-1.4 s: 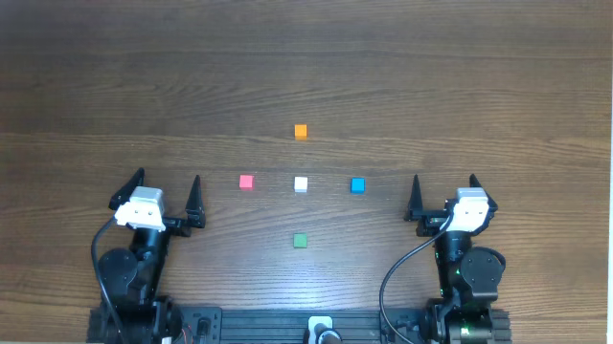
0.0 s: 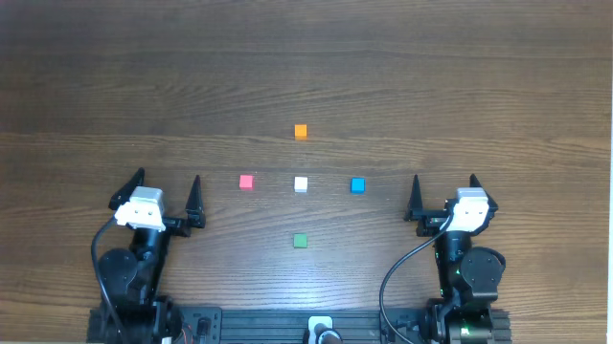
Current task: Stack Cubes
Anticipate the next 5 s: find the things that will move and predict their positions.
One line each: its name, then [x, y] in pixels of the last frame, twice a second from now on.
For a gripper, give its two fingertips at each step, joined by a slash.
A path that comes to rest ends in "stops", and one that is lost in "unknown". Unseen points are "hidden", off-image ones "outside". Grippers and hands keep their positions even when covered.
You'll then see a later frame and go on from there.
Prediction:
robot's left gripper: [145, 171]/[197, 178] [146, 171]/[197, 177] [166, 160]/[211, 163] [210, 167]/[252, 167] [231, 172]/[273, 175] [227, 180]/[268, 180] [230, 182]/[264, 182] [237, 185]/[256, 184] [240, 184]/[254, 183] [243, 183]/[252, 183] [250, 185]/[259, 184]

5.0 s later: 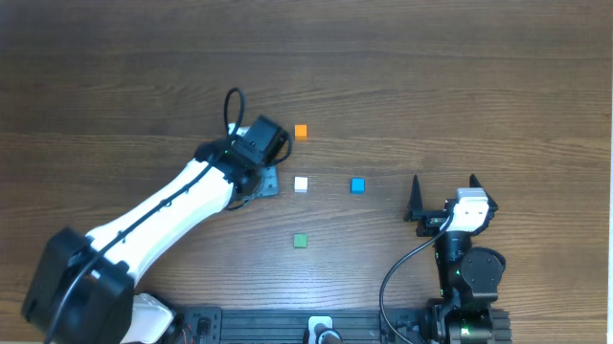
robot's left gripper: [250, 185]/[259, 184] [290, 165]/[299, 164] [295, 176]/[304, 176] [297, 181]/[306, 180] [297, 181]/[306, 181] [297, 182]/[306, 181] [297, 182]/[306, 181] [294, 182]/[309, 181] [290, 168]/[315, 166] [288, 127]/[312, 123] [290, 137]/[312, 134]

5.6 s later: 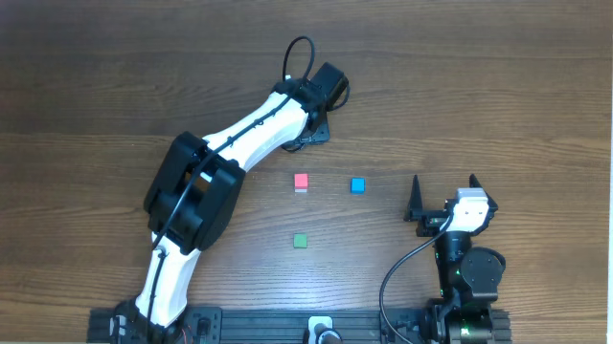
robot's left gripper: [294, 137]/[310, 135] [298, 137]/[306, 136] [299, 129]/[308, 128] [304, 168]/[313, 166] [295, 179]/[304, 177] [298, 181]/[307, 179] [298, 180]/[307, 179] [298, 181]/[307, 179] [298, 181]/[307, 179] [298, 182]/[307, 180] [287, 183]/[318, 179]

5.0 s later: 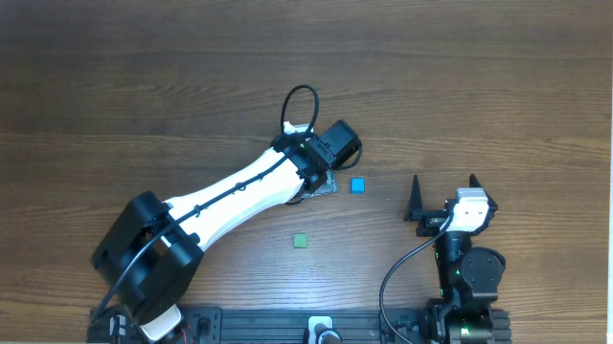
robot's left gripper: [287, 183]/[318, 179] [226, 122]/[269, 103] [130, 124]/[175, 97] [120, 163]/[170, 158] [132, 162]/[185, 167] [147, 172]/[195, 175] [157, 172]/[204, 179] stops
robot's right gripper: [417, 178]/[469, 177] [417, 178]/[469, 177] [417, 178]/[469, 177] [418, 178]/[469, 177] [418, 178]/[469, 177] [418, 178]/[469, 177] [417, 178]/[469, 177] [418, 178]/[469, 177] [416, 176]/[467, 175] [387, 191]/[429, 169] [379, 211]/[418, 184]

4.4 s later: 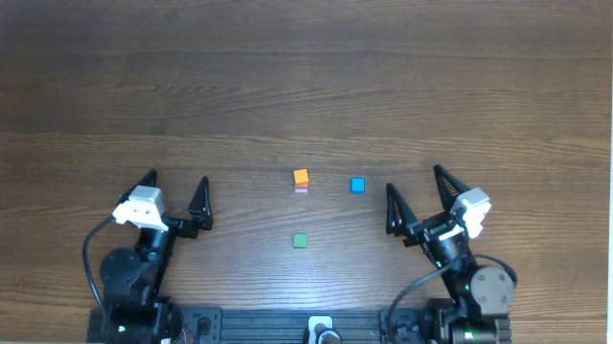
robot's right gripper: [392, 184]/[436, 167] [379, 214]/[418, 183] [367, 200]/[403, 191] [327, 225]/[363, 213] [294, 241]/[338, 234] [282, 233]/[327, 233] [281, 234]/[326, 237] [278, 239]/[322, 240] [278, 241]/[322, 240] [282, 243]/[321, 242] [288, 244]/[313, 243]

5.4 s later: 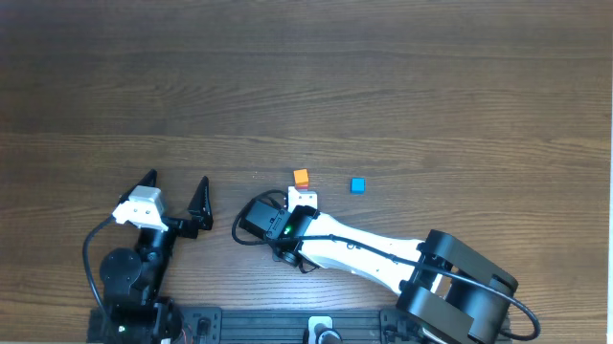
robot's right gripper: [290, 244]/[310, 243] [293, 243]/[306, 243] [296, 243]/[303, 243] [293, 191]/[301, 190] [296, 176]/[304, 175] [300, 170]/[307, 170] [297, 172]/[304, 171] stops

